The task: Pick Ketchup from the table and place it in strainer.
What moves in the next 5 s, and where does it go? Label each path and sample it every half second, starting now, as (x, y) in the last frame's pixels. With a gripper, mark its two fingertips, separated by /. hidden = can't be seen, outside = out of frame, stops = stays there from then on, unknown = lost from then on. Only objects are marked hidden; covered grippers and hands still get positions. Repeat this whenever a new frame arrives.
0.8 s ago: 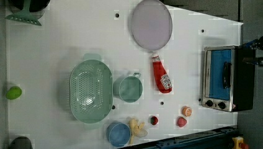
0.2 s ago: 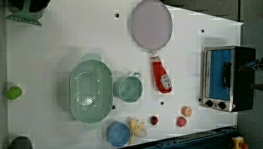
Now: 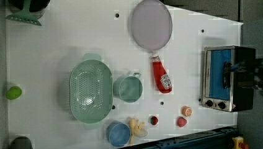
red ketchup bottle: (162, 75) (162, 75) (162, 75) (162, 75) (162, 75) (168, 73) (194, 68) (191, 66) (160, 72) (120, 80) (94, 84)
black robot gripper: (226, 70)/(238, 84) (197, 74)/(210, 80) (175, 77)/(188, 77) (164, 81)/(176, 80) (155, 85)/(166, 84) (161, 84)/(170, 83) (186, 82)/(194, 81) (180, 82)/(189, 82) (149, 89)/(159, 89) (107, 96)/(118, 97) (92, 97)/(107, 97)

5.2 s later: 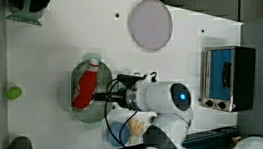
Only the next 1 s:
black robot gripper: (92, 97)/(110, 98) (130, 68)/(149, 75) (195, 54)/(209, 70)

